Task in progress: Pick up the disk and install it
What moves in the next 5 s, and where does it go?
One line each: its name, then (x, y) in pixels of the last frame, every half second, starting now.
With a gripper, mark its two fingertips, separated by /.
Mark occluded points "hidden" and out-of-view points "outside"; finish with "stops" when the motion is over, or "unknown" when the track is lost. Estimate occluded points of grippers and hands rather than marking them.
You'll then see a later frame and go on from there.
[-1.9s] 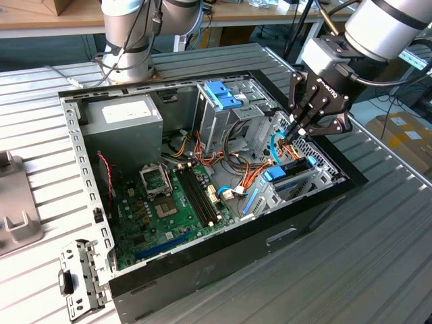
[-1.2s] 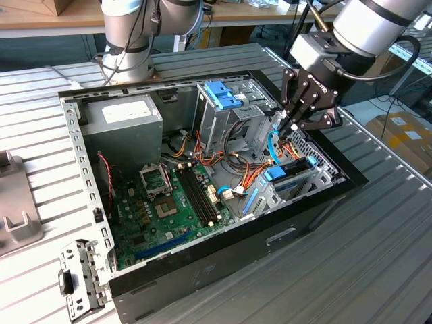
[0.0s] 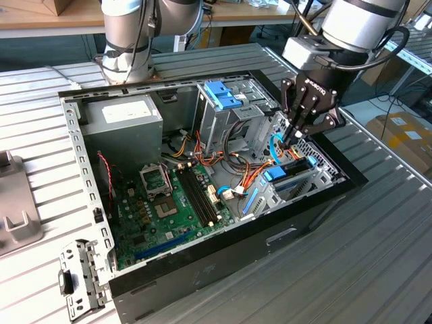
gripper: (289, 139)/(292, 142) (289, 140)/(291, 143) (290, 142)/(290, 142) (292, 145)/(292, 145) (292, 145)/(292, 145) (288, 140)/(297, 149) (286, 137)/(299, 152) (283, 138)/(296, 152) stops

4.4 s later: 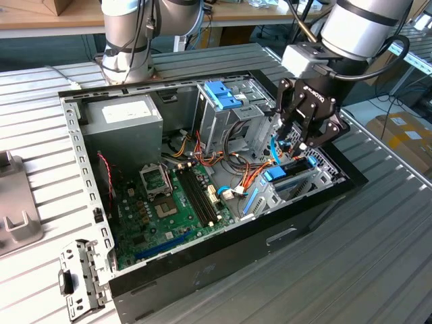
gripper: (283, 139)/(296, 153) (284, 139)/(297, 153) (287, 144)/(292, 149) (288, 145)/(291, 148) (289, 145)/(291, 148) (290, 147)/(292, 150) (293, 151)/(295, 153) (295, 153)/(297, 155) (297, 155)/(299, 157) (299, 158)/(301, 160) (299, 158)/(301, 160)

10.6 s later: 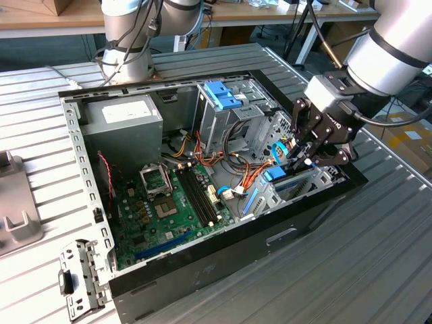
gripper: (296, 160)/(298, 163) (294, 156)/(301, 165) (297, 152)/(303, 161) (295, 146)/(301, 155) (295, 151)/(295, 152) (298, 158)/(299, 158) (298, 160)/(298, 160) (300, 160)/(300, 161) (305, 154)/(305, 154) (312, 149)/(312, 149) (314, 147)/(314, 148)

